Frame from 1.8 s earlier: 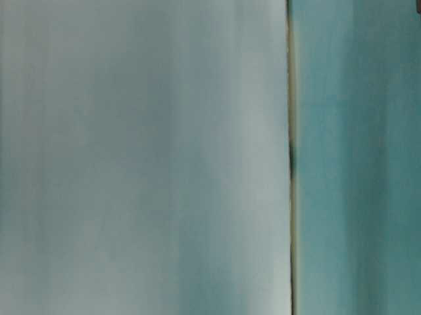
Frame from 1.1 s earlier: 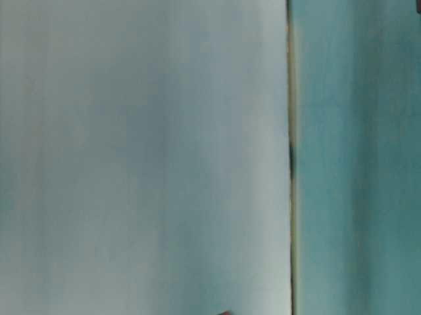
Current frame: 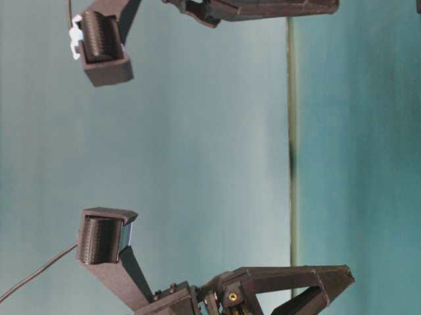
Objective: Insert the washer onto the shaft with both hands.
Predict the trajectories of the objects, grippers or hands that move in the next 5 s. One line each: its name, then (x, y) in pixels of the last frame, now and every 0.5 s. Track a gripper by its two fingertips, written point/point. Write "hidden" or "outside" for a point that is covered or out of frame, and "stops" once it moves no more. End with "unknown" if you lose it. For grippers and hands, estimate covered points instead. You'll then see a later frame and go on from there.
dark threaded steel shaft: (419, 6) (419, 6) (419, 6) (419, 6) (419, 6) (419, 6) (419, 6) (419, 6) (419, 6) (415, 11) (395, 35)
left gripper: (351, 277)/(348, 271) (372, 270)/(368, 265) (407, 285)/(381, 270) (420, 288)/(399, 267) (420, 280)/(417, 259) (420, 275)/(420, 255) (420, 275)/(420, 255) (420, 270)/(420, 254) (420, 255)/(420, 250) (413, 251)/(410, 246) (370, 231)/(356, 226)
right gripper: (337, 3)/(335, 7) (357, 3)/(344, 14) (377, 1)/(348, 19) (405, 0)/(370, 14) (420, 0)/(394, 11) (420, 0)/(407, 14) (420, 0)/(411, 15) (420, 0)/(415, 14) (420, 0)/(420, 8) (419, 2)/(418, 10) (409, 13)/(402, 19)

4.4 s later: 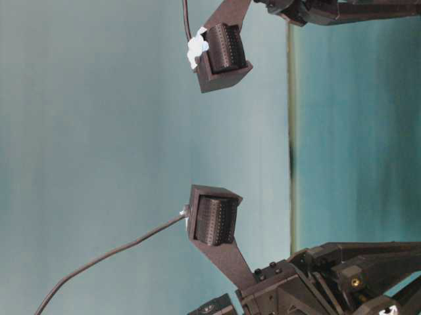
dark threaded steel shaft: (419, 6) (399, 30) (357, 59) (305, 85) (289, 96) (274, 106) (261, 115) (254, 118) stops
silver metal washer: hidden hidden (304, 222) (226, 206) (211, 195) (211, 177) (219, 166) (224, 164) (225, 162) (226, 160) (234, 155)
left gripper: (420, 255)/(420, 250) (378, 235)/(367, 230) (303, 213)/(293, 210) (219, 197)/(222, 198) (203, 185)/(206, 188) (202, 166)/(206, 169) (211, 154)/(214, 158) (217, 152)/(220, 156) (218, 150)/(221, 154) (219, 148)/(221, 152) (228, 143)/(230, 147)
right gripper: (420, 0)/(420, 8) (411, 11)/(405, 17) (375, 36)/(367, 40) (325, 69)/(318, 69) (310, 81)/(304, 81) (296, 93)/(290, 92) (282, 103)/(277, 102) (275, 107)/(270, 106) (271, 110)/(267, 108) stops

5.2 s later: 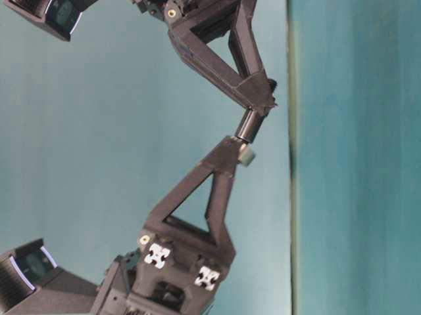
dark threaded steel shaft: (254, 120) (259, 118) (258, 122) (257, 126) (259, 126) (262, 125) (265, 123) (265, 122) (268, 120) (273, 118) (275, 117)
silver metal washer: (239, 152) (246, 140) (250, 134) (254, 128) (255, 126) (258, 125) (261, 123) (263, 122) (267, 120) (272, 117) (274, 116)
left gripper: (234, 140)/(236, 144) (241, 127)/(243, 132) (244, 121)/(246, 126) (248, 115)/(250, 120) (249, 113)/(251, 118) (254, 109)/(253, 119) (256, 107)/(254, 119) (259, 124)/(255, 133) (258, 167)/(251, 169) (253, 191)/(244, 189) (254, 191)/(244, 189)
right gripper: (270, 110)/(266, 108) (275, 108)/(271, 106) (274, 112)/(270, 110) (273, 115)/(269, 113) (274, 115)/(270, 113) (276, 114)/(272, 112) (280, 112)/(275, 110) (281, 111)/(276, 109) (285, 108)/(279, 107) (291, 105)/(285, 105) (293, 104)/(287, 104)

